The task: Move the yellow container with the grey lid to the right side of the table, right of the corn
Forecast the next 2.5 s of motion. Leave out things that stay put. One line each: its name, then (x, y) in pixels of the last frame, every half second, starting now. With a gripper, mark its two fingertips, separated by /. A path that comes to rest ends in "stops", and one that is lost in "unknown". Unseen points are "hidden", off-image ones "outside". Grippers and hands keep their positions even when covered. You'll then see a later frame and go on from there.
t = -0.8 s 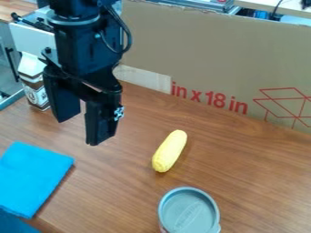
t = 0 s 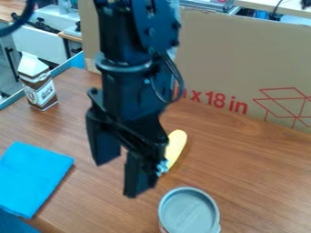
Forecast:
yellow container with grey lid: (189, 222) (189, 222) (189, 222) (207, 210) (236, 191) (260, 175)
black robot gripper: (106, 161)/(135, 194) outside outside outside outside (220, 187)/(245, 209)

